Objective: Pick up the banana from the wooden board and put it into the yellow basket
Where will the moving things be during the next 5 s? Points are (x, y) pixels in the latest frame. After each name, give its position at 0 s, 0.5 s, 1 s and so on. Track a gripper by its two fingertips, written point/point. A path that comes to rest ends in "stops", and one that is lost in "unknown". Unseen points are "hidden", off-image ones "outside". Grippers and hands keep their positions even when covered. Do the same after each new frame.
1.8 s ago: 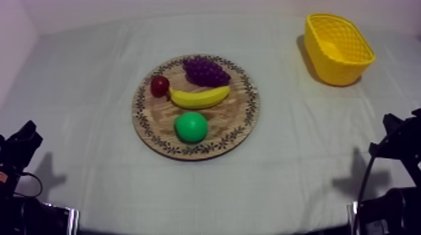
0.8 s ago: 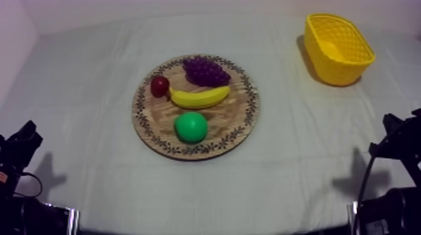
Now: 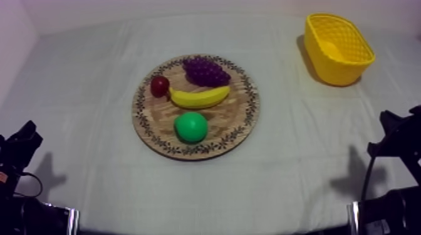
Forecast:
robot's right gripper: (384, 114)/(384, 114) (383, 78)/(383, 78) (368, 28)/(369, 27) (317, 4)/(318, 3) (259, 1)/(259, 1) (233, 6)/(234, 6) (225, 21)/(231, 5) (218, 49)/(228, 10) (203, 65)/(210, 30) (188, 90)/(194, 60) (190, 98)/(195, 72)

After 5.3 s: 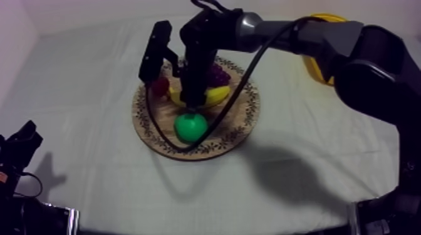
yellow banana: (200, 98) (212, 77) (224, 56) (236, 35) (317, 6) (335, 16) (339, 35) (337, 44) (334, 50) stops
robot's right gripper: (192, 106)/(196, 81) (193, 110)/(195, 91) (197, 94)/(199, 79) (225, 44)/(231, 29) outside (337, 4)/(350, 3) (331, 20)/(356, 17) (359, 8)/(363, 8) (387, 20)/(387, 20) (382, 95)/(383, 95) (380, 117)/(381, 117)

